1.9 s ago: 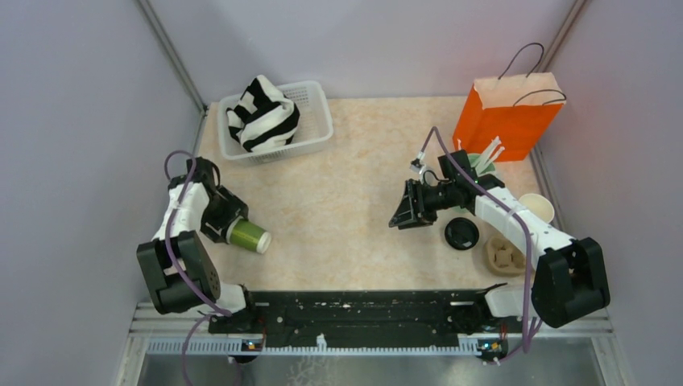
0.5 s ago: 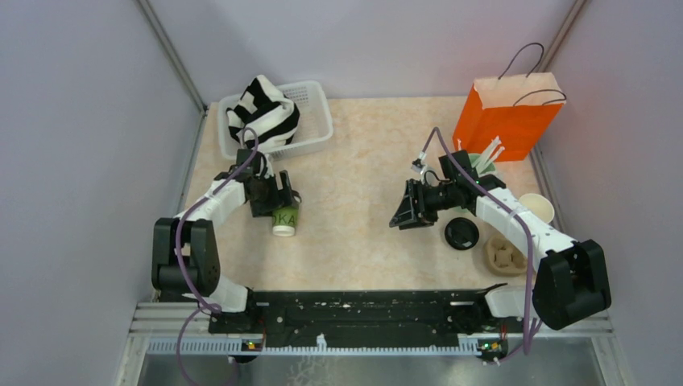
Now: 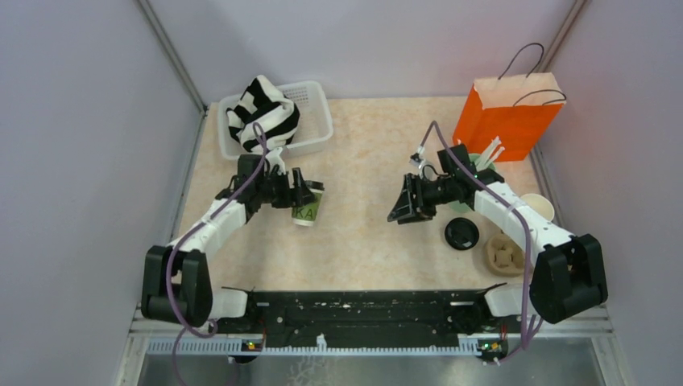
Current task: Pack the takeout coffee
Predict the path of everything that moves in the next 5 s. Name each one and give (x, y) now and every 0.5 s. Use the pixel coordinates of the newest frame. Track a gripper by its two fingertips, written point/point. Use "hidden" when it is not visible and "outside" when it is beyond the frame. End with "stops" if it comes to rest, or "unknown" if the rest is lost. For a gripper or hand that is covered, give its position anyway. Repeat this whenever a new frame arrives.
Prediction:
green coffee cup with black lid: (308, 204) (336, 186) (353, 191) (363, 200) (362, 210) (360, 211) (360, 211) (359, 211) (357, 211) (348, 207) (336, 202)
robot's left gripper: (299, 200)/(317, 199) (330, 180)/(342, 193) (352, 177)/(363, 194) (358, 200)/(370, 216) (357, 204)/(370, 222) (343, 219)/(359, 238) (339, 197)/(356, 210) (336, 206)/(350, 197) (338, 210)/(349, 204) (335, 211)/(345, 206) (317, 210)/(332, 202)
robot's right gripper: (389, 218)/(397, 221) (374, 185)/(392, 180) (364, 170)/(386, 171) (365, 164)/(390, 167) (368, 184)/(392, 187) (363, 188)/(385, 190) (369, 198)/(386, 204) (365, 204)/(375, 209) (365, 212)/(373, 217) (364, 216)/(368, 219) (350, 206)/(354, 209)

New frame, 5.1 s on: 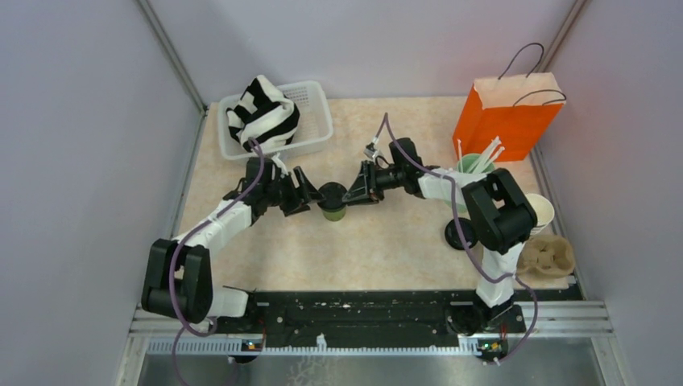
green coffee cup with black lid: (333, 200) (299, 185) (285, 180) stops
green paper cup: (531, 212) (531, 212) (531, 212) (531, 212) (531, 212) (531, 212) (531, 212) (531, 212) (498, 203) (449, 189) (396, 192)
robot's left gripper: (310, 207)/(325, 198) (279, 193)/(294, 182) (262, 193)/(284, 178) (260, 179)/(285, 169) (304, 173)/(328, 173) (328, 166)/(352, 180) (326, 167)/(350, 184) (328, 168)/(352, 185) (330, 169)/(354, 187) (321, 164)/(347, 178) (276, 154)/(308, 154)
robot's right gripper: (343, 201)/(347, 204) (307, 184)/(311, 187) (288, 183)/(298, 189) (344, 173)/(367, 175) (504, 167)/(532, 182) (515, 191)/(528, 199) (517, 205)/(522, 208) (520, 206)/(521, 206) (525, 199)/(526, 199) (553, 153)/(554, 153) (388, 196)/(389, 196)

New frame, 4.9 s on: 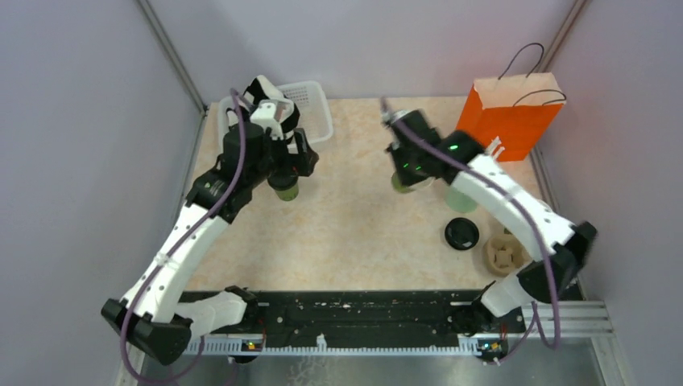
green paper cup: (407, 177) (372, 227) stops
robot's left gripper: (285, 154)/(316, 155) (256, 163)/(289, 159) (257, 163)/(291, 161) (269, 159)/(301, 161) (280, 161)/(312, 167) stops
robot's right gripper: (402, 178)/(402, 178) (361, 241)/(362, 240) (380, 207)/(397, 200) (451, 224)/(463, 226) (445, 222)/(450, 223) (447, 222)/(450, 223) (449, 222)/(451, 222) (449, 222)/(451, 222) (451, 225)/(451, 225) (451, 227)/(458, 229) (452, 216)/(468, 221)

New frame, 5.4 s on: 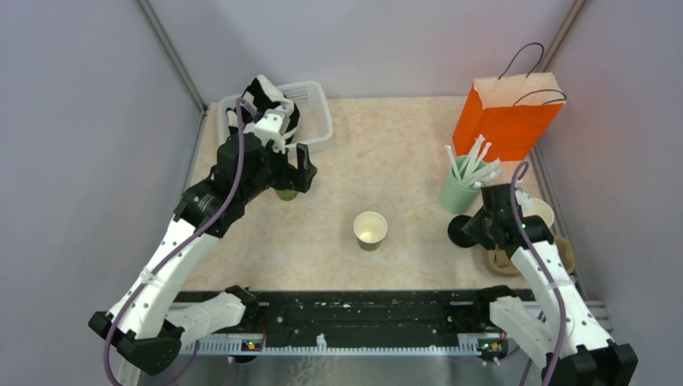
black plastic lid: (463, 230) (463, 230) (463, 230) (463, 230) (462, 230) (463, 227) (455, 216) (414, 200) (368, 195) (368, 195) (366, 182)
robot's left gripper: (283, 161)/(315, 169) (282, 161)/(314, 169) (282, 161)/(314, 169) (282, 160)/(314, 169) (281, 160)/(313, 168) (283, 161)/(316, 170) (285, 161)/(317, 170) (336, 159)/(359, 163) (340, 182)/(356, 180) (348, 197)/(353, 197) (352, 195)/(352, 195)
robot's right gripper: (468, 230)/(475, 236) (479, 235)/(485, 243) (475, 239)/(480, 244) (477, 239)/(478, 241) (478, 240)/(478, 240) (480, 239)/(480, 239) (480, 234)/(481, 234) (421, 194)/(421, 194) (385, 190)/(385, 190) (386, 189)/(386, 189) (379, 189)/(393, 185)

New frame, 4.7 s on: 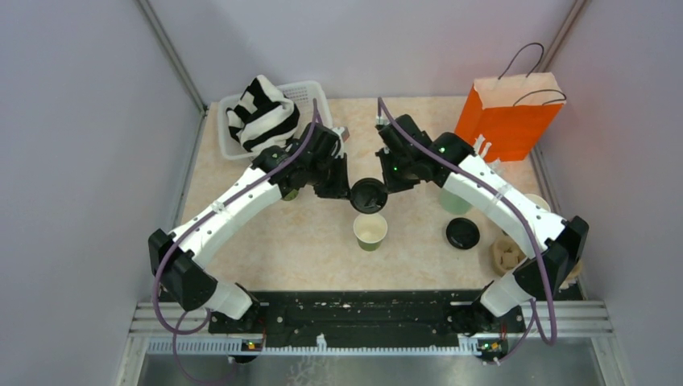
black plastic lid: (368, 195) (364, 170) (360, 144) (358, 144) (357, 144) (356, 144) (355, 144) (367, 165) (380, 211) (377, 226) (373, 226)
robot's left gripper: (351, 197)/(351, 197) (357, 183)/(357, 183) (355, 149)/(355, 149) (354, 147)/(354, 147) (354, 147)/(354, 147) (354, 147)/(354, 147) (355, 147)/(355, 147) (349, 168)/(346, 161) (315, 203)/(331, 191) (303, 212)/(322, 202) (303, 213)/(322, 203)
robot's right gripper: (386, 189)/(386, 189) (386, 169)/(415, 164) (378, 147)/(386, 138) (361, 146)/(363, 141) (360, 146)/(361, 140) (358, 144)/(360, 139) (355, 145)/(356, 141) (357, 152)/(363, 148) (370, 222)/(393, 209) (366, 230)/(388, 212) (361, 232)/(383, 214)

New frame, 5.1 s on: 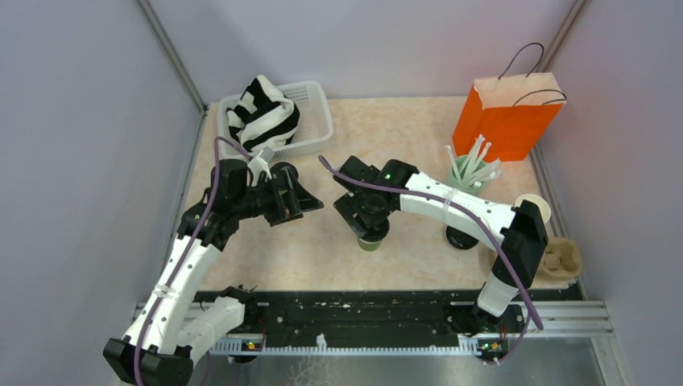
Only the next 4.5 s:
robot's left gripper: (303, 213)/(322, 204) (303, 214)/(322, 204) (303, 214)/(322, 203) (303, 214)/(322, 204) (315, 218)/(334, 209) (347, 224)/(368, 225) (356, 224)/(370, 226) stops
robot's right gripper: (360, 232)/(382, 214) (361, 234)/(383, 216) (360, 235)/(382, 216) (359, 236)/(382, 217) (361, 224)/(389, 206) (387, 234)/(404, 235) (381, 227)/(391, 229) (380, 225)/(389, 226) (381, 226)/(387, 228) (380, 227)/(388, 231)

